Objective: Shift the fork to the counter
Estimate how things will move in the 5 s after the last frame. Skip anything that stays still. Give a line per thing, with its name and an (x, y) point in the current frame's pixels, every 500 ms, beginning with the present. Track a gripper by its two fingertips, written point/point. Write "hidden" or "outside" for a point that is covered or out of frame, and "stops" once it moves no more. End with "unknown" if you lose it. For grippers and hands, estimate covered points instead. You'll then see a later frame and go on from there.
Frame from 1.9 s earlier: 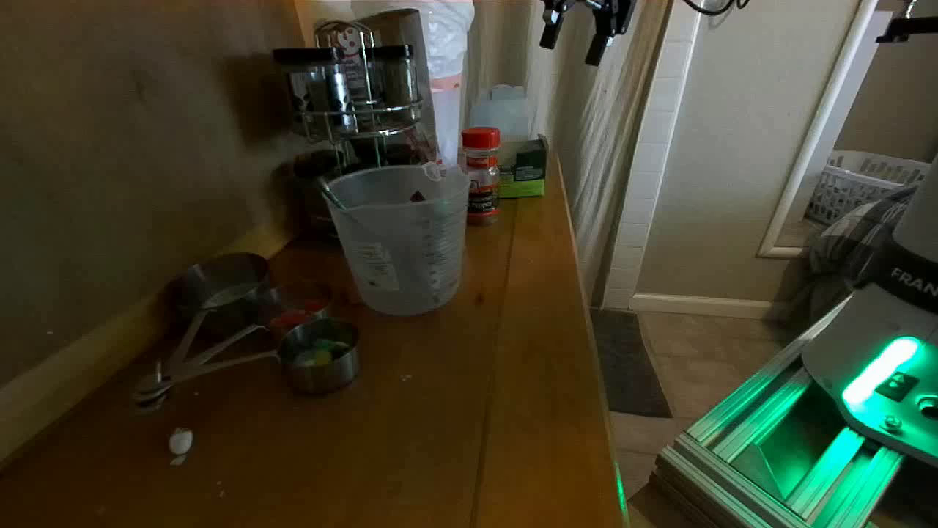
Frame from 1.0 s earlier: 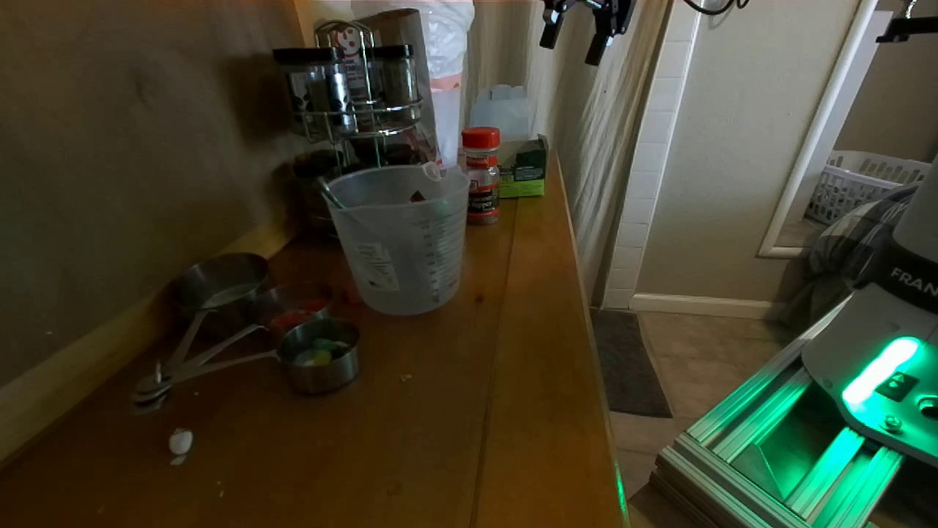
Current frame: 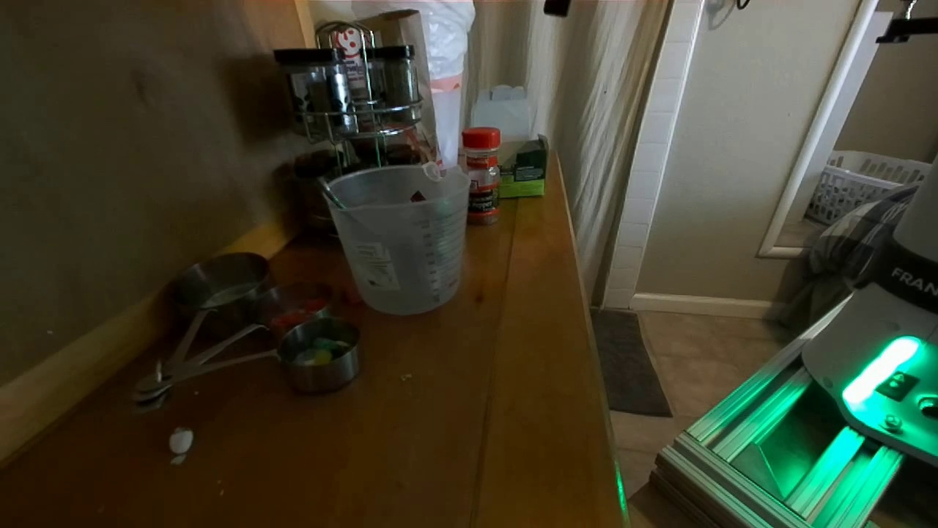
gripper: (554, 13)/outside (551, 2)/outside outside outside outside/(424, 40) (485, 50)/(415, 130) (474, 61)/(393, 140) (408, 98)/(310, 178) (358, 158)/(297, 208) (336, 181)/(298, 213) (337, 179)/(300, 211)

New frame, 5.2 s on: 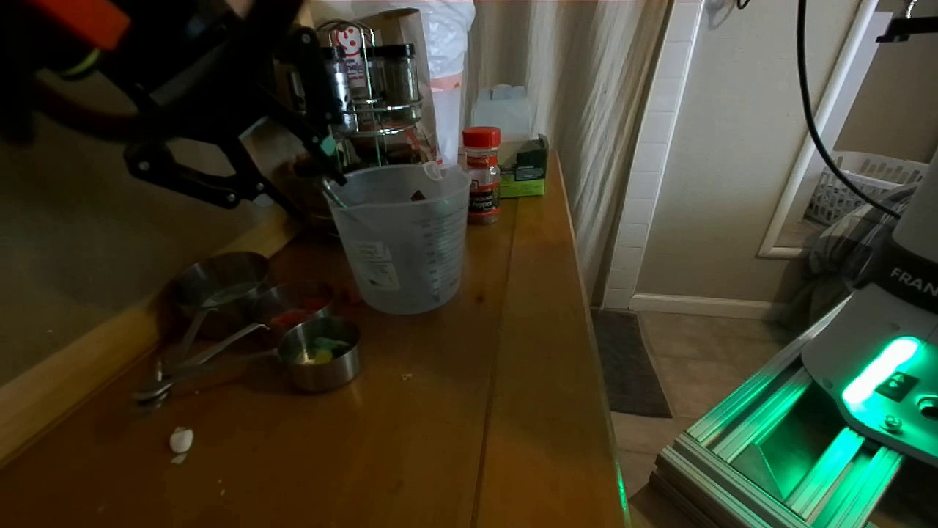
silver fork: (374, 235) (374, 235) (379, 233) (403, 212) (395, 147) (383, 66) (330, 87) (370, 177) (389, 255) (403, 315) (390, 334)
translucent plastic measuring jug: (400, 238) (400, 238) (406, 235) (445, 219) stops
gripper: (336, 180)/(300, 212) (336, 167)/(299, 199) (340, 170)/(317, 192) (340, 184)/(335, 189) (331, 84)/(324, 89) outside outside (298, 142)/(290, 149) (307, 237)/(300, 244) (326, 292)/(319, 300) (301, 310)/(295, 319)

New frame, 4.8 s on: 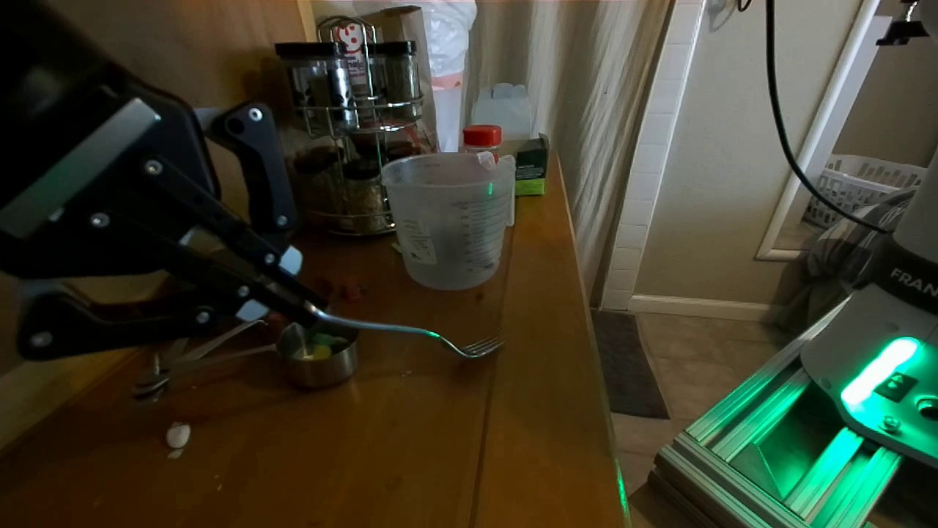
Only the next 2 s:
silver fork: (405, 330) (367, 341) (399, 389) stops
gripper: (317, 309)/(311, 317) (275, 317)/(269, 326) (270, 337)/(246, 376) (220, 250)/(130, 367) outside

